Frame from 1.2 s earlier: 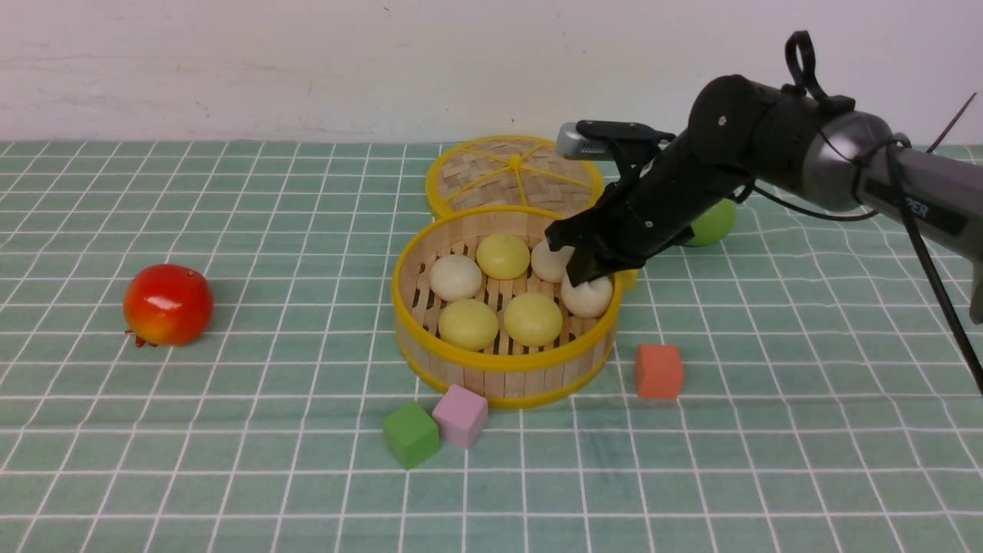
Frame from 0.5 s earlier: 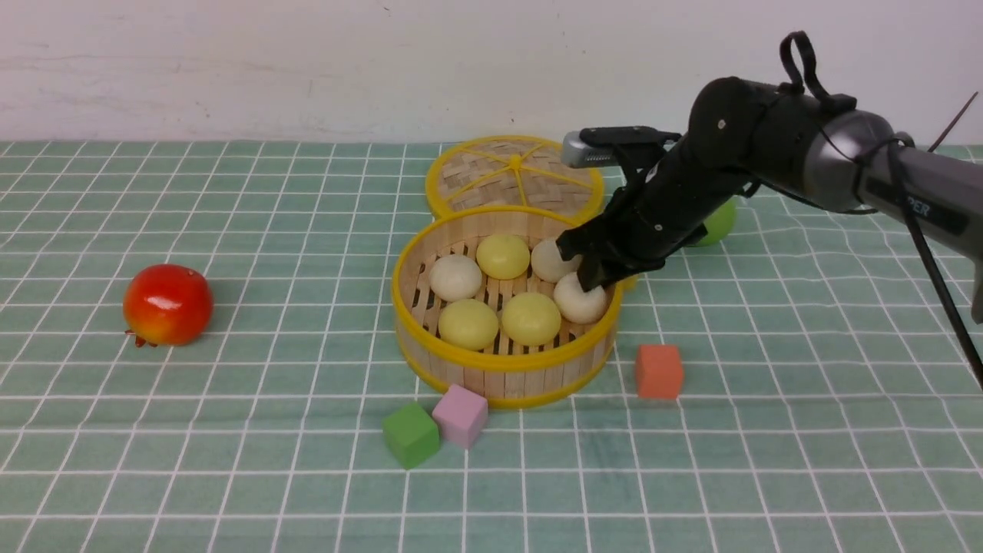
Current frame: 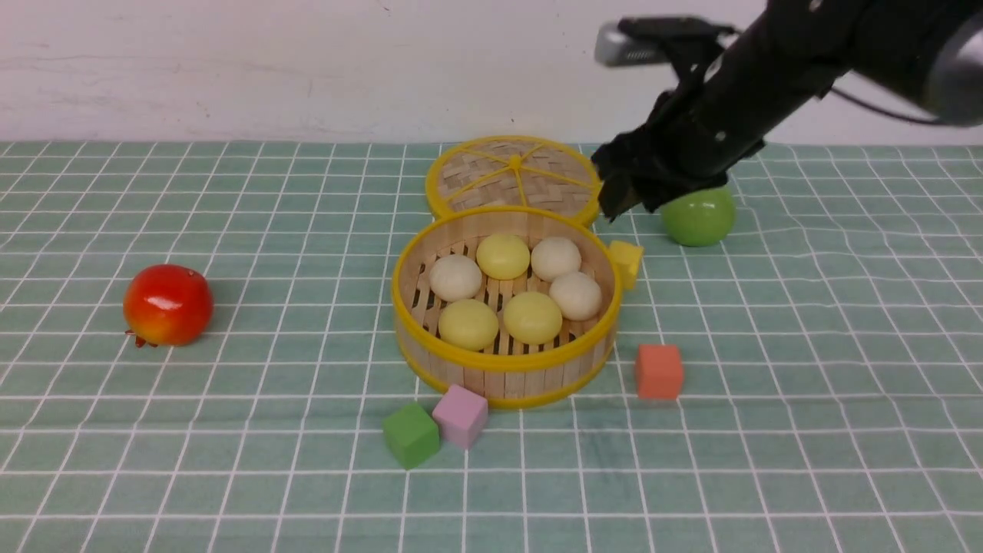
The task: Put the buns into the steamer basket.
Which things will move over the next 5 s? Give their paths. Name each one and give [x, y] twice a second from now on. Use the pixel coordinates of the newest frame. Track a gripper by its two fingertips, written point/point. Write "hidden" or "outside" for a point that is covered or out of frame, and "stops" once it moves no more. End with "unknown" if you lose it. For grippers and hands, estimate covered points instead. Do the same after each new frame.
robot's right gripper: [601, 207]/[638, 201] [716, 185]/[716, 185] [911, 341]/[911, 341] outside outside outside outside stops

